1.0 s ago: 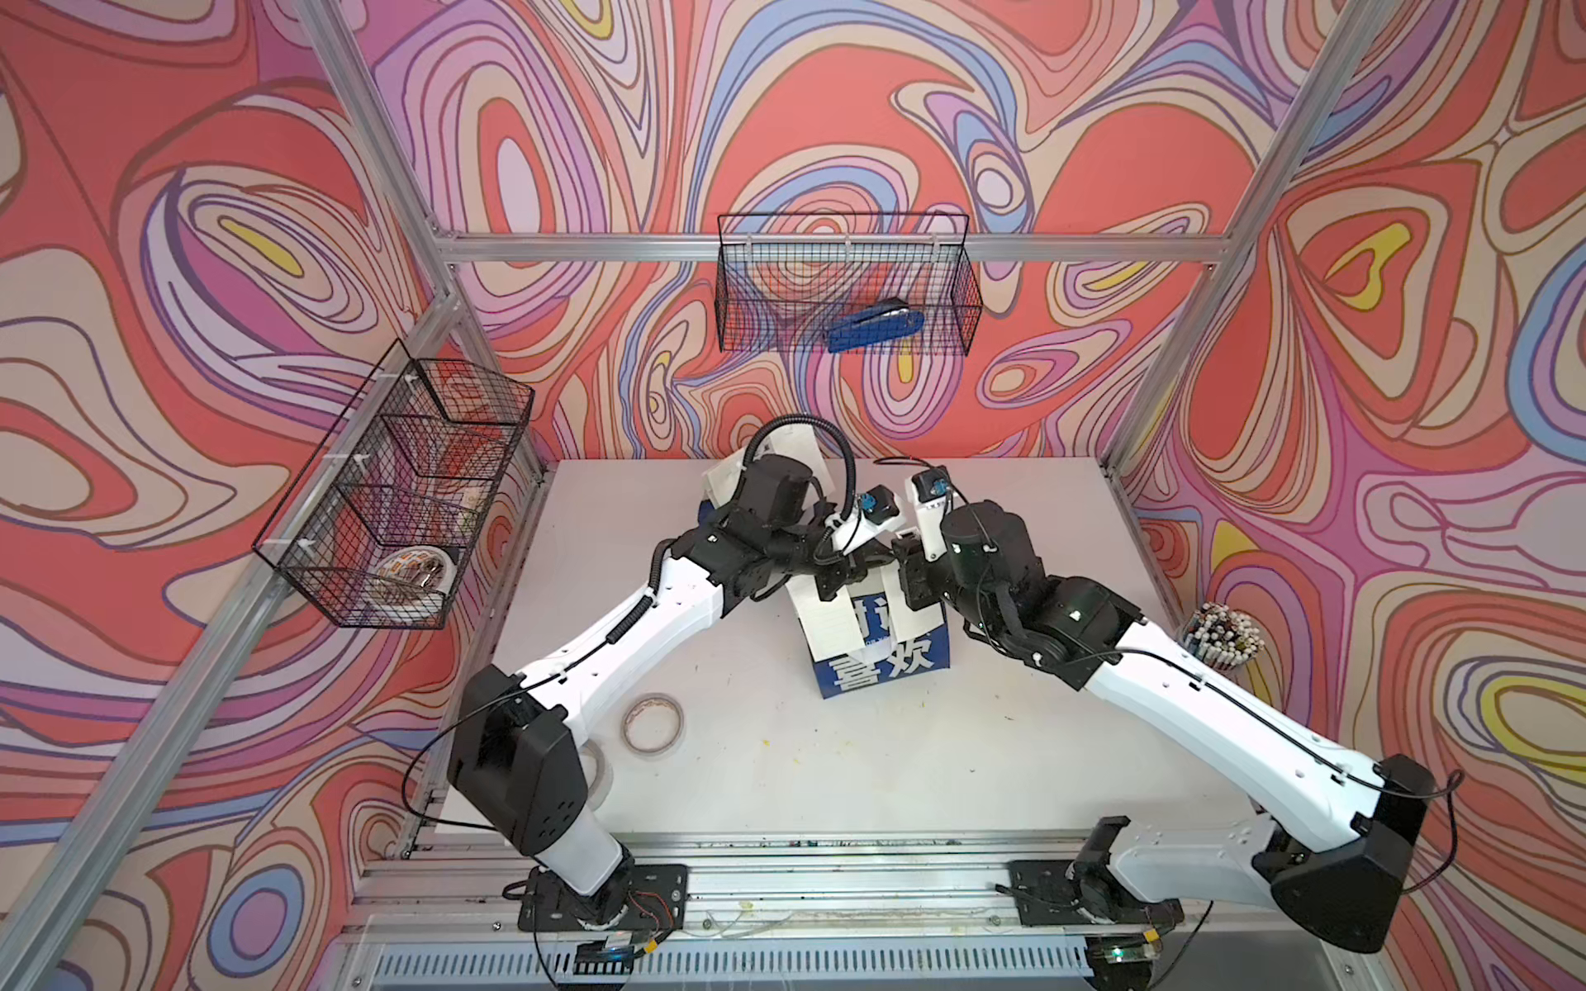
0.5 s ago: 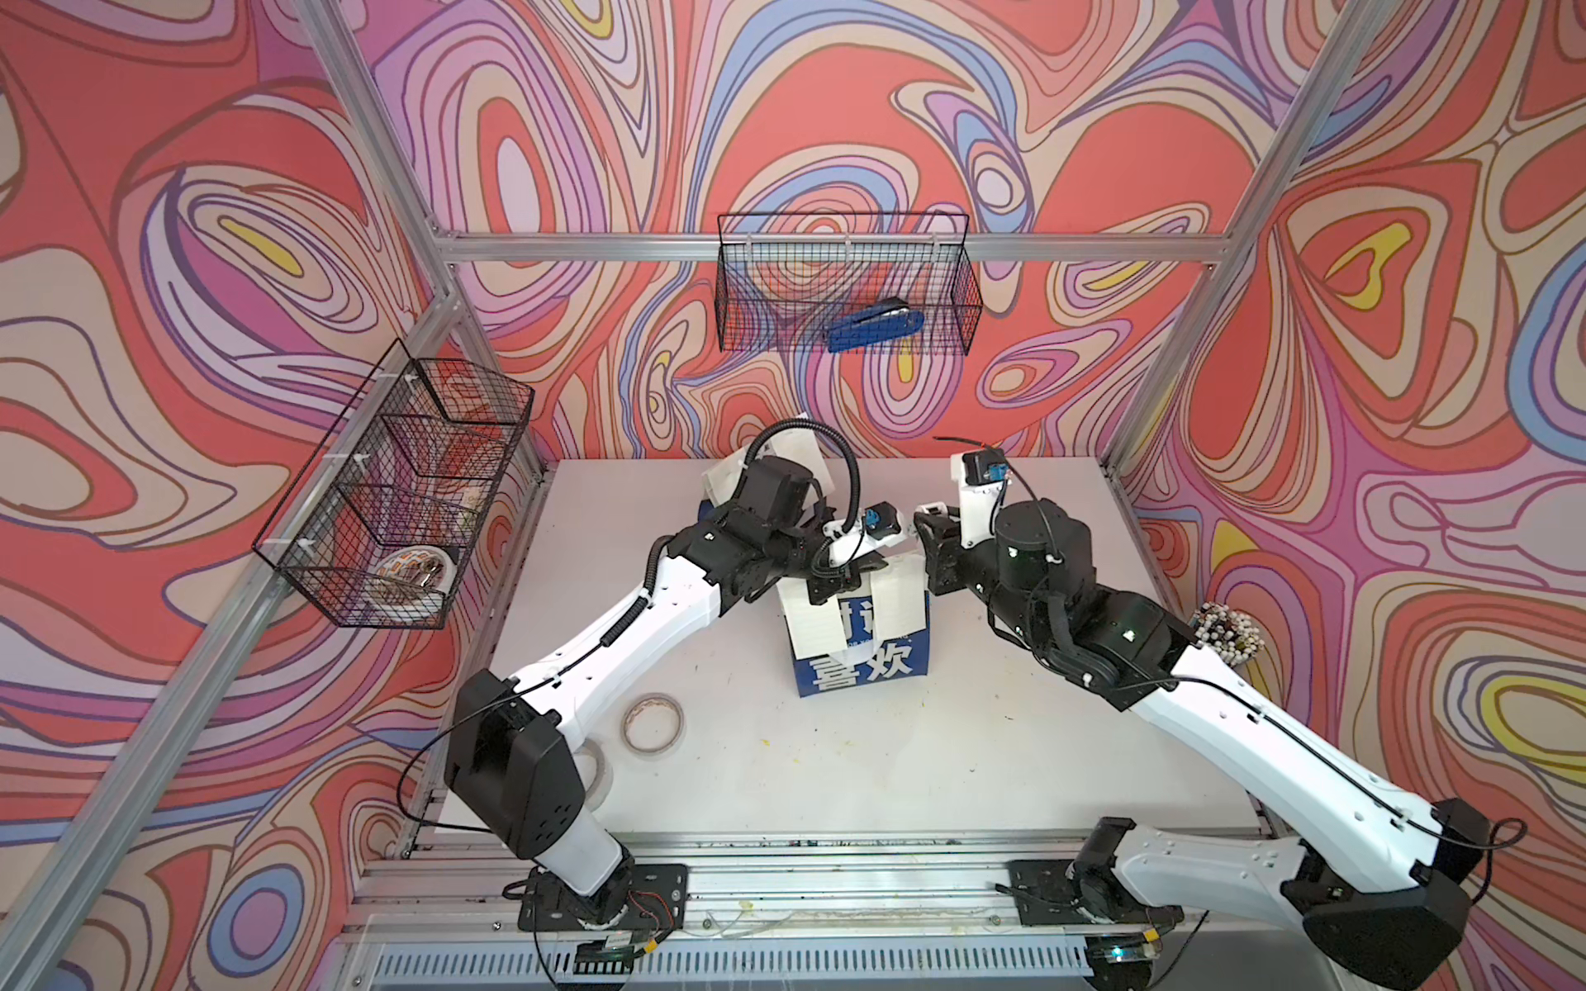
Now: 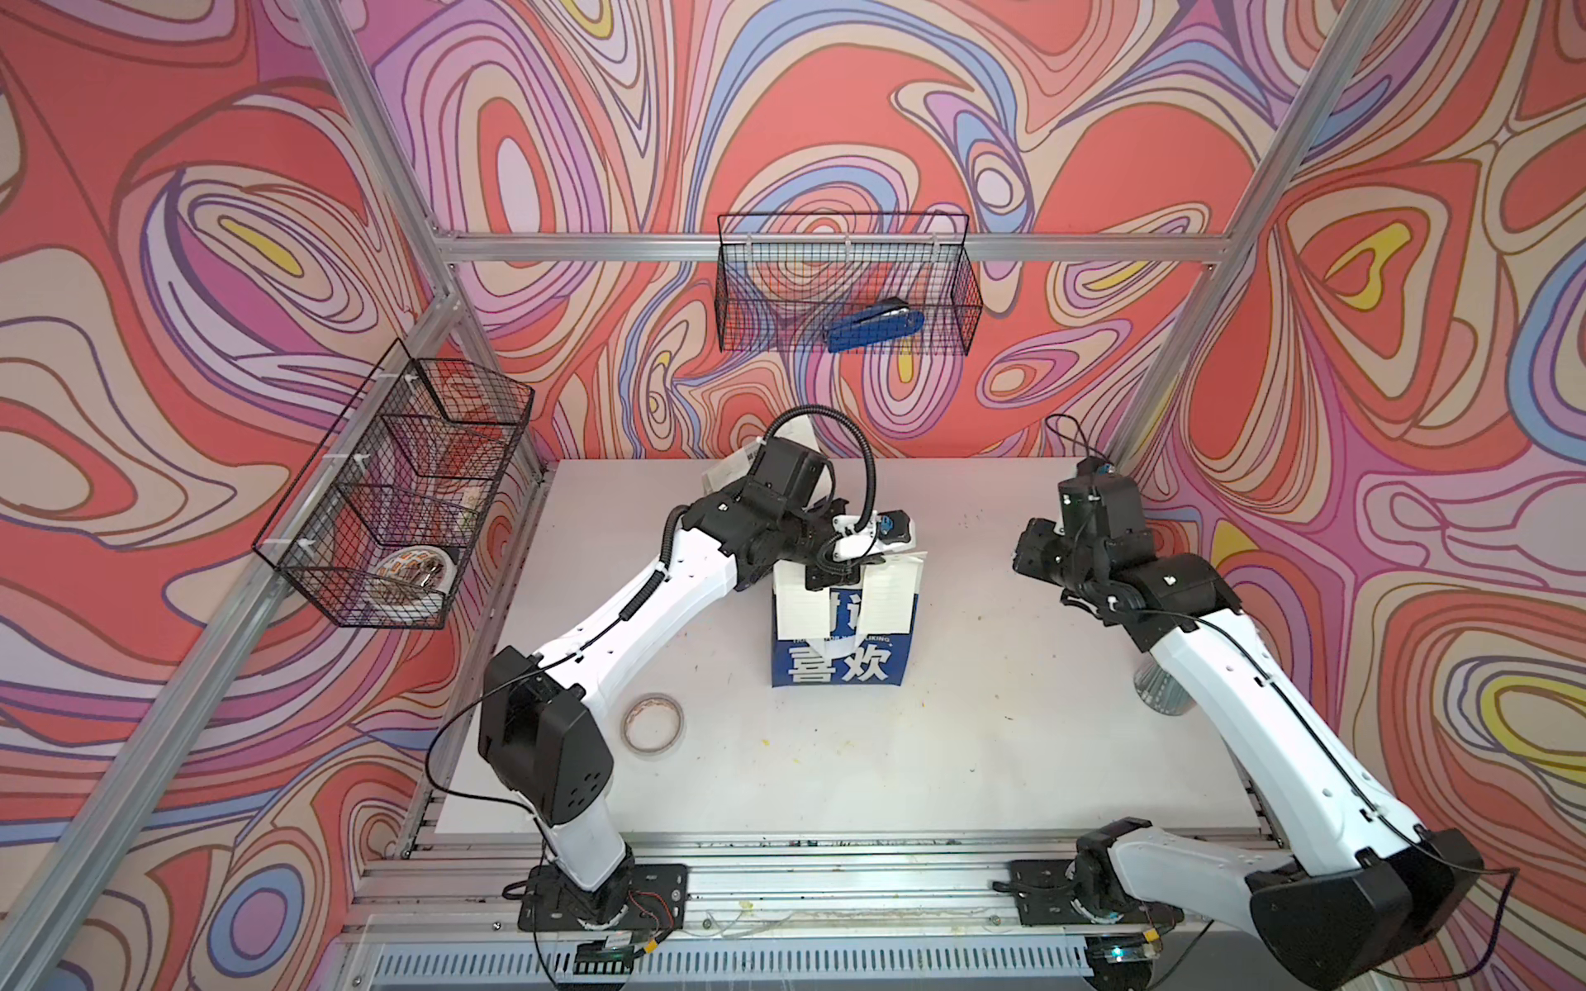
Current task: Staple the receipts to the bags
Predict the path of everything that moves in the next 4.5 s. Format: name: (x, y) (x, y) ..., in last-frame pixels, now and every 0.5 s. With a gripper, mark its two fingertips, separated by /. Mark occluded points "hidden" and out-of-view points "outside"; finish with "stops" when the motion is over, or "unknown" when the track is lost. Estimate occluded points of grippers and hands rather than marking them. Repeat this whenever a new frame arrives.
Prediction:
small pink stapler: hidden (1011, 609) (999, 645) (992, 659) stops
robot's left gripper: (882, 559)/(882, 560) (868, 525)/(873, 575) (709, 487)/(768, 540) (580, 617)/(650, 617) (579, 651)/(645, 642) (599, 626)/(662, 626) (604, 612)/(665, 610) stops
robot's right gripper: (1024, 538)/(1043, 544) (1011, 593)/(1028, 598) (991, 639)/(1008, 642) (981, 652)/(1002, 655) (989, 594)/(1038, 603) (998, 613)/(1061, 612) (994, 589)/(1054, 592) stops

